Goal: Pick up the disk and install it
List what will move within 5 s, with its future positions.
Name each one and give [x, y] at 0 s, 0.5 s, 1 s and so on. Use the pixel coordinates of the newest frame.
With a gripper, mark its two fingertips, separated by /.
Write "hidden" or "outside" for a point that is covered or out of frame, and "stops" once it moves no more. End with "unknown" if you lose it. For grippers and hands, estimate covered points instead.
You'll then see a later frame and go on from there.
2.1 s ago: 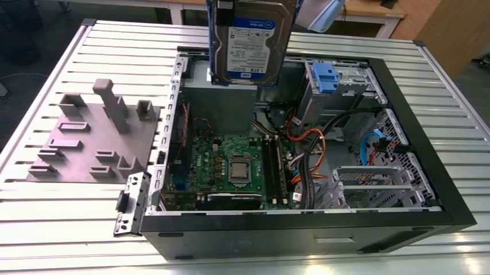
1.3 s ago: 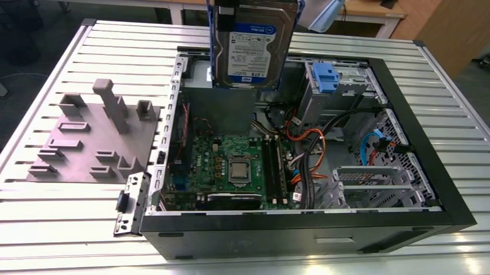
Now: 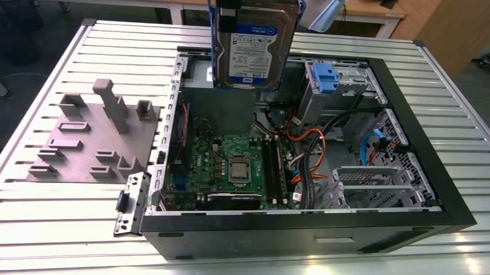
hard disk in blue caddy: [253, 42] [259, 44] [268, 45] [268, 44] [268, 44] [268, 46] [269, 48] [270, 51] [271, 53] [272, 56] [273, 58]
gripper: [231, 22]/[230, 33] [237, 24]/[237, 35] [244, 25]/[245, 36] [245, 25]/[245, 36] [245, 25]/[245, 36] [245, 26]/[245, 38] [245, 28]/[245, 40] [246, 33]/[246, 46] [247, 37]/[248, 50] stops

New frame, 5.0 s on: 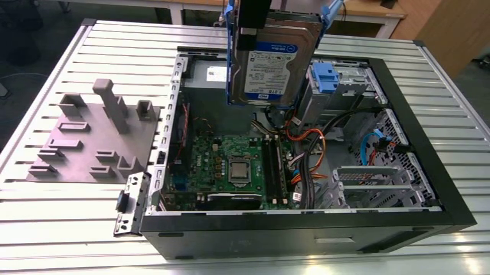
hard disk in blue caddy: [273, 58] [275, 59] [278, 59] [280, 60] [282, 60] [283, 63] [285, 65] [288, 66] [294, 66] [297, 67] [298, 68]
gripper: [248, 37]/[248, 50] [248, 37]/[248, 50] [254, 38]/[255, 51] [258, 38]/[259, 51] [258, 39]/[259, 52] [258, 41]/[259, 54] [259, 44]/[260, 57] [262, 44]/[263, 58] [271, 45]/[272, 58] stops

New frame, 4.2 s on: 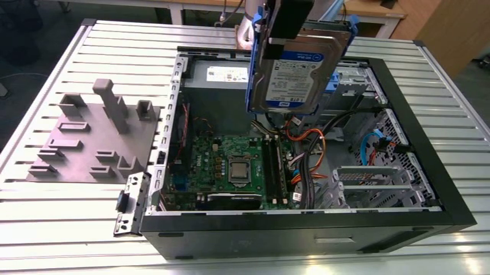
hard disk in blue caddy: [297, 66] [298, 67] [298, 69] [299, 70] [300, 71] [302, 71] [302, 71] [303, 72] [303, 73] [304, 75] [309, 76]
gripper: [272, 45]/[273, 59] [272, 45]/[274, 59] [272, 46]/[274, 59] [273, 48]/[274, 62] [274, 49]/[275, 62] [275, 49]/[277, 62] [276, 49]/[278, 62] [276, 49]/[278, 63] [277, 51]/[279, 65] [277, 53]/[279, 67] [280, 54]/[282, 68]

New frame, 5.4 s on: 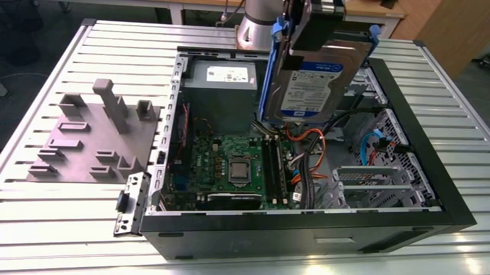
hard disk in blue caddy: [315, 77] [318, 81] [322, 87] [326, 93] [331, 100] [339, 104] [346, 110] [351, 119] [360, 126] [370, 129] [380, 131]
gripper: [289, 54]/[292, 69] [292, 59]/[295, 73] [294, 64]/[297, 79] [296, 72]/[299, 87] [304, 78]/[307, 94] [316, 80]/[320, 96] [319, 88]/[324, 104] [323, 97]/[327, 114] [332, 104]/[337, 122] [346, 107]/[352, 125] [354, 108]/[361, 126]

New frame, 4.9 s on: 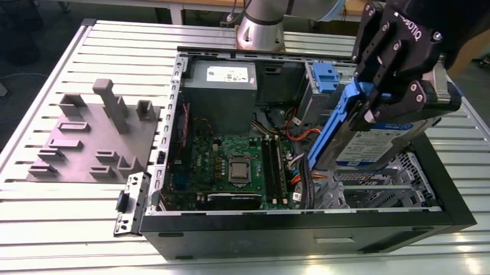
hard disk in blue caddy: [379, 131] [385, 132] [390, 133] [396, 134] [402, 136] [403, 138] [404, 140] [405, 142] stops
gripper: [353, 108]/[360, 126] [357, 111]/[364, 130] [365, 113]/[372, 132] [378, 114]/[386, 133] [383, 115]/[391, 134] [388, 117]/[397, 135] [389, 120]/[397, 138] [389, 122]/[397, 141] [388, 125]/[396, 143] [386, 127]/[394, 145] [384, 130]/[391, 148]

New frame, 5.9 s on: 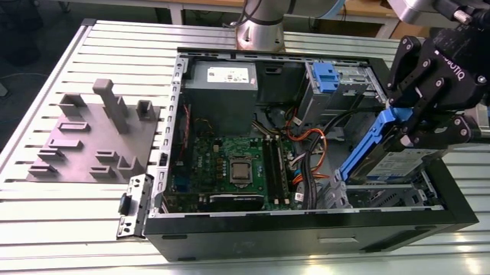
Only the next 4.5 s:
hard disk in blue caddy: [405, 147] [405, 148] [404, 148] [403, 149] [403, 150] [388, 164] [368, 183] stops
gripper: [385, 128]/[393, 146] [385, 128]/[392, 146] [384, 130]/[391, 147] [382, 131]/[389, 149] [382, 132]/[389, 149] [381, 130]/[390, 152] [378, 133]/[386, 156] [376, 140]/[382, 158] [376, 151]/[376, 154] [373, 156]/[374, 156]

